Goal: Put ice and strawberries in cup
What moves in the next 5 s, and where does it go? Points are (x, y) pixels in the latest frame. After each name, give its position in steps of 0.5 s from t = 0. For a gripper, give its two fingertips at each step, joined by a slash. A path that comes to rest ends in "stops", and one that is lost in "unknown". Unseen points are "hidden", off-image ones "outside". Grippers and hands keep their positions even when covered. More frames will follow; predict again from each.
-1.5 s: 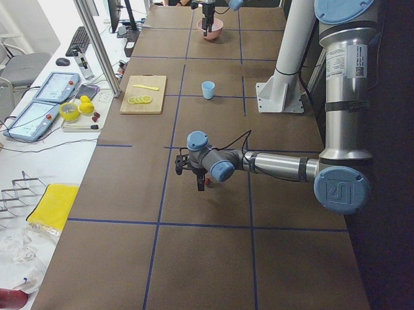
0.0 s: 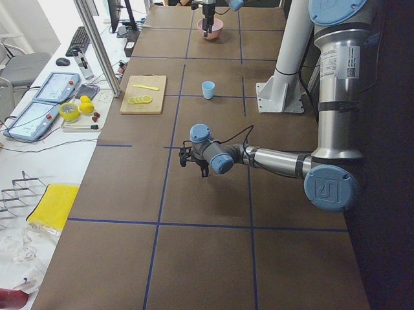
left gripper (near arm): (203, 177)/(207, 176) (198, 129)/(202, 128) (199, 89)/(203, 88) (203, 85)/(207, 84) (205, 86)/(209, 85) (205, 86)/(210, 85) (205, 84)/(210, 83) (200, 118)/(205, 116) (196, 158)/(198, 156) (195, 190)/(196, 187) (202, 205)/(203, 203)

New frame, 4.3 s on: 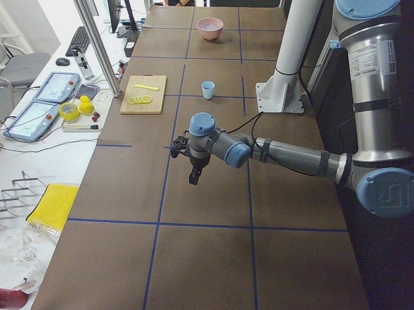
left gripper (near arm): (193, 184)/(194, 181) (200, 200)/(201, 197) (207, 216)/(207, 213) (210, 224)/(211, 221) (210, 225)/(211, 221) (210, 225)/(210, 222) (208, 225)/(209, 222) (207, 225)/(208, 222) stops

